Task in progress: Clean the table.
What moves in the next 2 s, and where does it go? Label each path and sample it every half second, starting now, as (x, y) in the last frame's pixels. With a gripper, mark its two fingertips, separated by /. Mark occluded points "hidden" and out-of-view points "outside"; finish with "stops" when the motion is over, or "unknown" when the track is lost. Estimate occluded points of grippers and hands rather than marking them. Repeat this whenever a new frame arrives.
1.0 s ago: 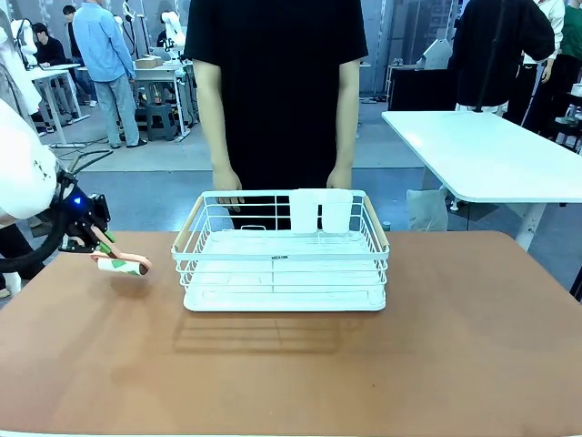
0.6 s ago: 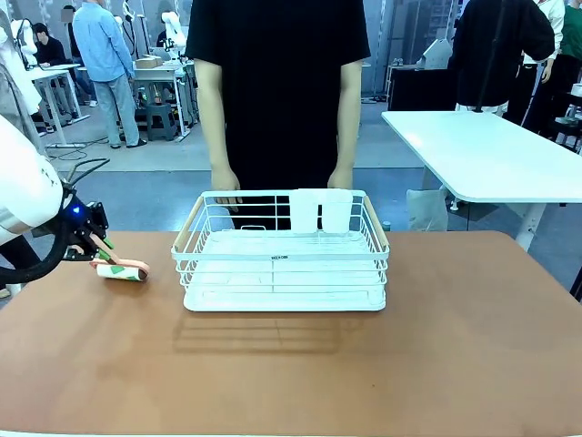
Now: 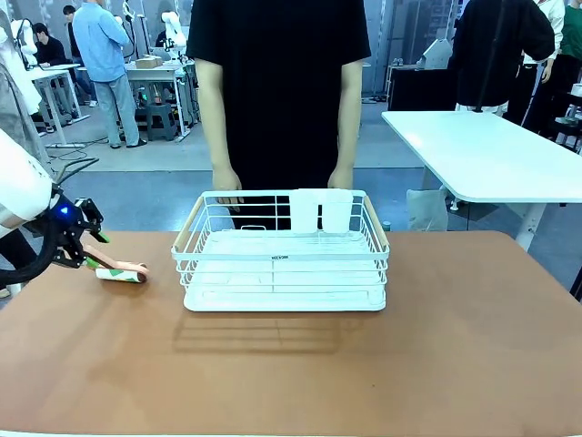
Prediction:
pink lint roller: (113, 268) (112, 276) (111, 285) stops
robot's left gripper: (106, 240)/(91, 268) (80, 234)/(56, 269) (54, 222)/(19, 258) (59, 230)/(26, 265) (59, 229)/(26, 264)

